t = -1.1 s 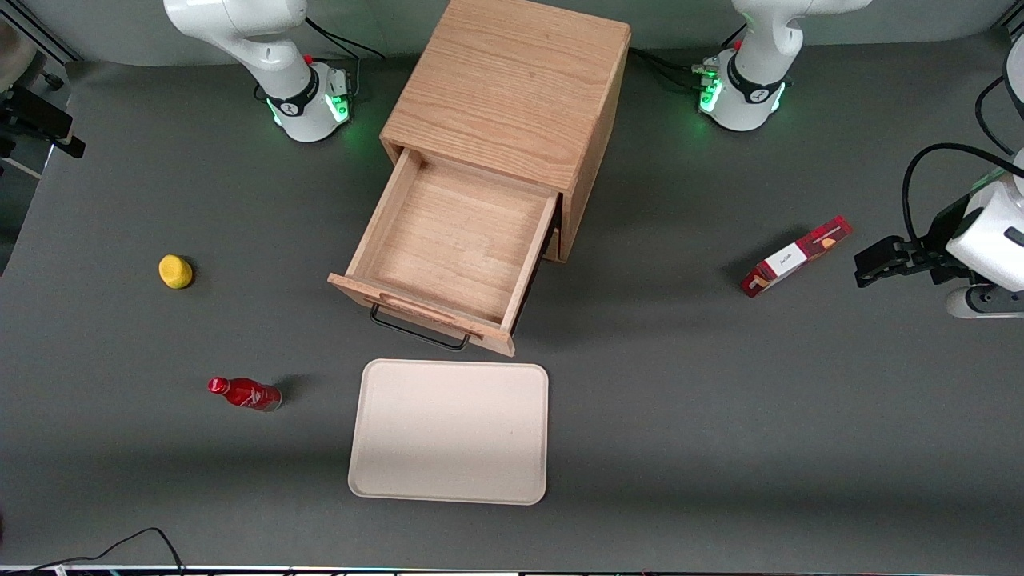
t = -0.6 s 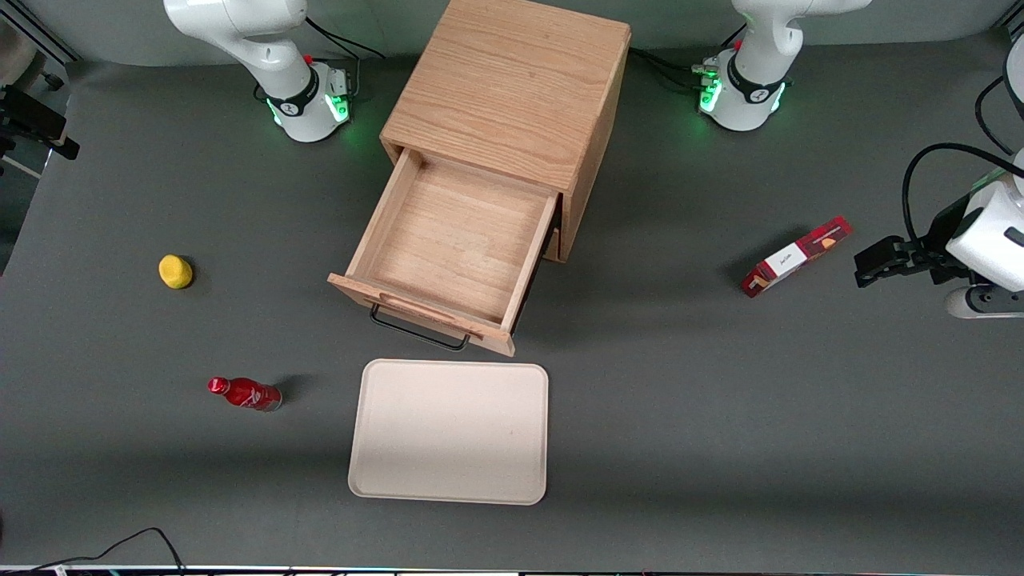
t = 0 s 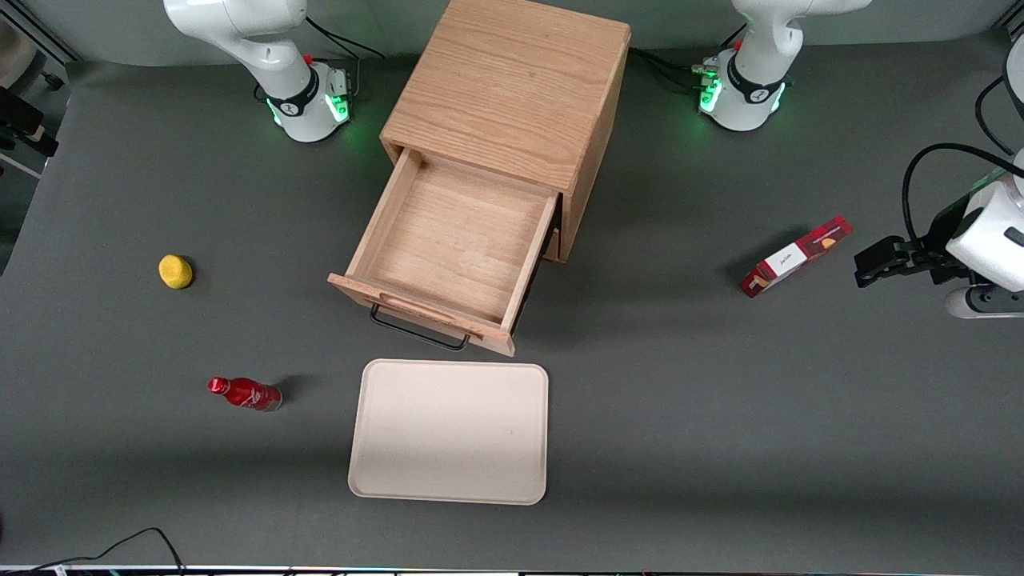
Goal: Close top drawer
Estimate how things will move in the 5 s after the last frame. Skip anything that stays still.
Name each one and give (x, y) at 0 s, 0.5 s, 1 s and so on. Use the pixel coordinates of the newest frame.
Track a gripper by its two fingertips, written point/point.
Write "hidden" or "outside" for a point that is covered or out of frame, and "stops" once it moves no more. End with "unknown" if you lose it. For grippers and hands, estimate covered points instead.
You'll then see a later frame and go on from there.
wooden top drawer: (448, 248) (448, 248) (448, 248) (448, 248) (448, 248) (448, 248) (448, 248) (449, 247) (454, 238) (465, 211) (476, 184)
gripper: outside/(54, 152) outside/(60, 157) (32, 183)/(107, 169) (190, 305)/(247, 255) (307, 337)/(344, 281) (351, 372)/(379, 323) (372, 370)/(396, 324) (387, 368)/(411, 324) (397, 364)/(419, 319) (418, 341)/(438, 296) (432, 307)/(451, 262)

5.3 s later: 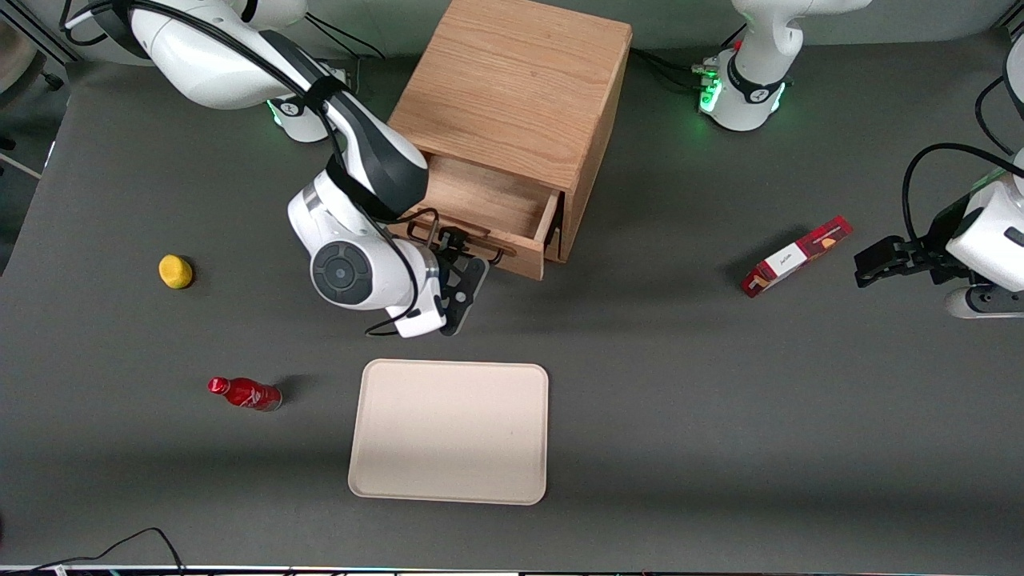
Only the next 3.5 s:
wooden top drawer: (482, 170) (491, 147) (498, 130) stops
gripper: (442, 294)/(463, 250) (457, 271)/(477, 227) (464, 251)/(483, 206) (471, 245)/(489, 200) (471, 223)/(490, 173) (371, 156)/(426, 120) (71, 151)/(138, 153) (64, 195)/(119, 208)

